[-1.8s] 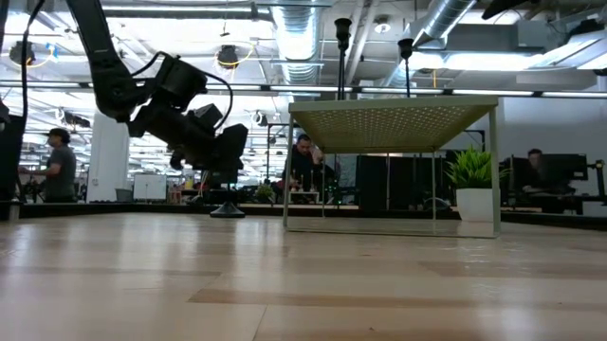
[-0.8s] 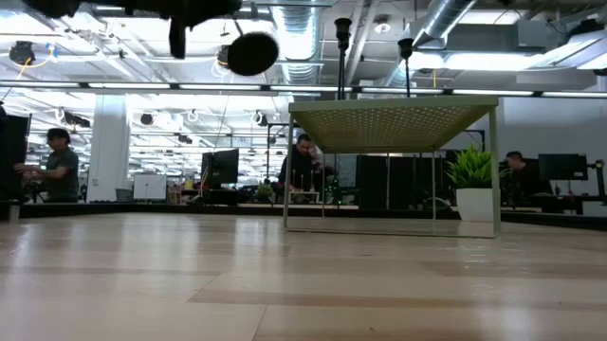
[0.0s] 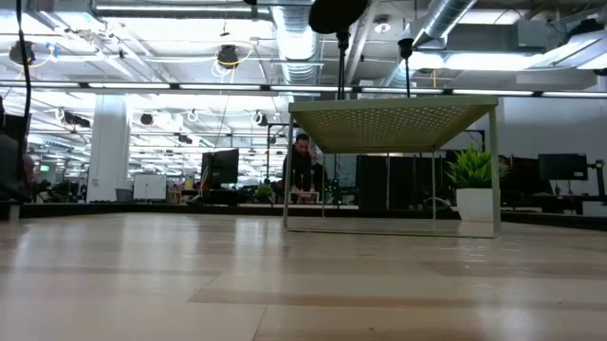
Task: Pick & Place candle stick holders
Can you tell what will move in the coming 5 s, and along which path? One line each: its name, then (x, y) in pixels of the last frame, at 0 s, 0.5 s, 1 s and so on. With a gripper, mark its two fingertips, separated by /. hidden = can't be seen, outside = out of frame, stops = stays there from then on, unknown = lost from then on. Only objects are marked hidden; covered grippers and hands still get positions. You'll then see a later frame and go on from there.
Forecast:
black candlestick holder: (337, 8) (340, 5) (342, 3) (395, 9) (426, 32) (426, 58) (416, 69) stops
right gripper: outside outside outside outside outside (420, 67)/(425, 70) (411, 80)/(416, 84) (413, 75)/(419, 84) (418, 69)/(425, 82) (433, 61)/(439, 75) (446, 54)/(452, 69)

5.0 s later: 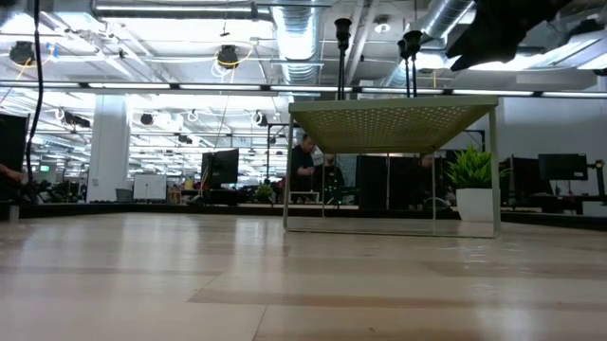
right gripper: (446, 54)/(451, 69) (447, 57)/(452, 71) (449, 60)/(453, 73) (449, 60)/(454, 74) (451, 62)/(455, 75) (454, 66)/(459, 79) (461, 73)/(465, 84) stops

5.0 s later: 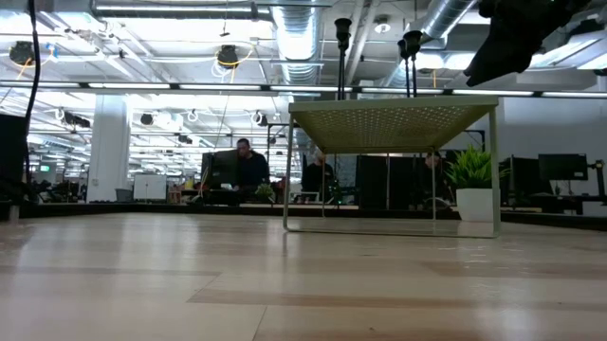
red and white patterned candle bowl: hidden hidden hidden hidden hidden (164, 156) (378, 212) (450, 224) stops
left gripper: outside outside outside outside outside (233, 8)/(219, 63) (205, 36)/(195, 86) (204, 75)/(196, 119) (234, 109)/(223, 150) (279, 165)/(265, 195) (329, 223)/(315, 234)
right gripper: (464, 73)/(468, 84) (464, 73)/(468, 84) (464, 73)/(468, 84) (464, 73)/(468, 84) (465, 74)/(469, 86) (468, 77)/(472, 89) (487, 69)/(484, 90) (512, 104)/(500, 122) (535, 172)/(515, 173) (548, 228)/(517, 220) (530, 251)/(502, 241)

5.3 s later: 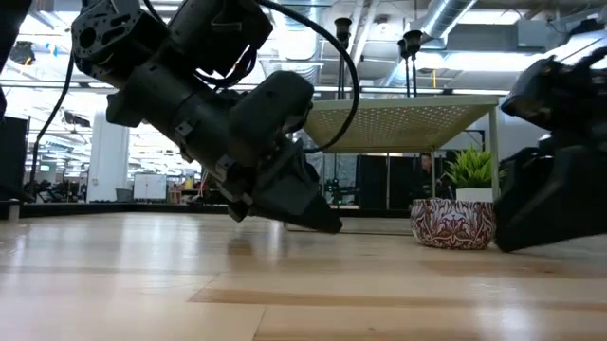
red and white patterned candle bowl: (453, 224) (438, 223) (432, 223) (432, 224) (432, 224) (428, 224) (409, 225) (395, 226) (395, 226) (399, 225) (395, 209)
green perforated metal shelf: (391, 161) (381, 161) stops
left gripper: (340, 228)/(334, 230) (352, 210)/(346, 213) (357, 202)/(351, 205) (358, 208)/(352, 211) (360, 232)/(354, 236) (365, 220)/(359, 220) (365, 230)/(359, 233) (365, 239)/(359, 243) stops
right gripper: (503, 249)/(496, 237) (473, 238)/(470, 225) (502, 240)/(498, 229) (543, 242)/(535, 233) (486, 212)/(479, 199) (476, 204)/(467, 197) (502, 205)/(495, 199) (510, 212)/(508, 205) (440, 238)/(462, 226) (388, 248)/(432, 233) (380, 245)/(415, 231)

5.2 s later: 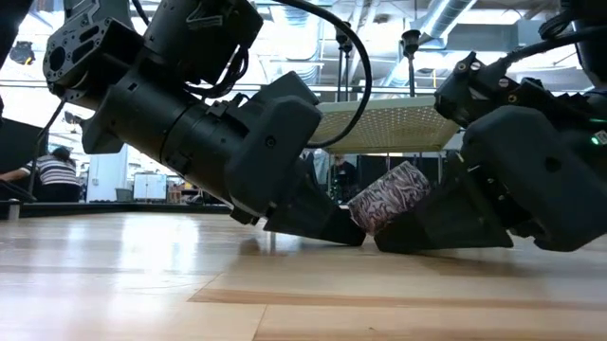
red and white patterned candle bowl: (393, 202) (411, 206) (403, 228) (411, 226) (433, 205) (468, 108) (436, 53) (435, 73) (433, 89) stops
left gripper: (364, 238)/(359, 244) (365, 238)/(359, 245) (364, 240)/(358, 246) (365, 239)/(360, 246) (361, 210)/(355, 217) (322, 85)/(316, 90) (228, 27)/(221, 28) (222, 23)/(215, 24) (218, 21)/(211, 21) (218, 21)/(211, 21) outside
right gripper: (377, 244)/(408, 230) (393, 246)/(441, 230) (394, 256)/(403, 230) (361, 252)/(389, 231) (376, 226)/(399, 215) (414, 114)/(404, 136) (395, 52)/(407, 76) (399, 74)/(402, 88) (401, 83)/(399, 93) (411, 50)/(421, 66) (476, 53)/(480, 59)

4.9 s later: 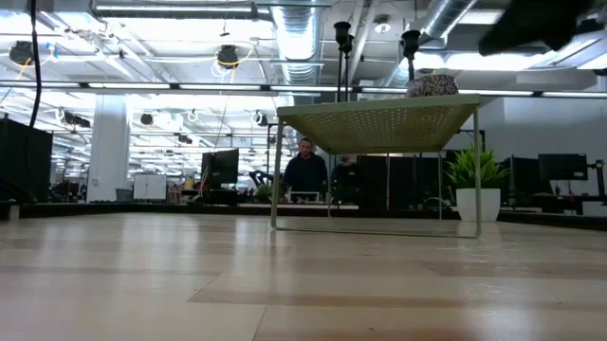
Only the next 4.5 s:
red and white patterned candle bowl: (432, 89) (432, 89) (401, 93) (388, 97) (388, 97) (364, 102) (349, 106) (351, 107) hidden hidden
right gripper: (479, 46)/(483, 53) (466, 77)/(470, 81) (420, 85)/(424, 88) (377, 75)/(381, 78) (418, 91)/(422, 94) (379, 99)/(383, 102) (361, 103)/(366, 106) (363, 105)/(368, 108) (353, 92)/(357, 96) outside

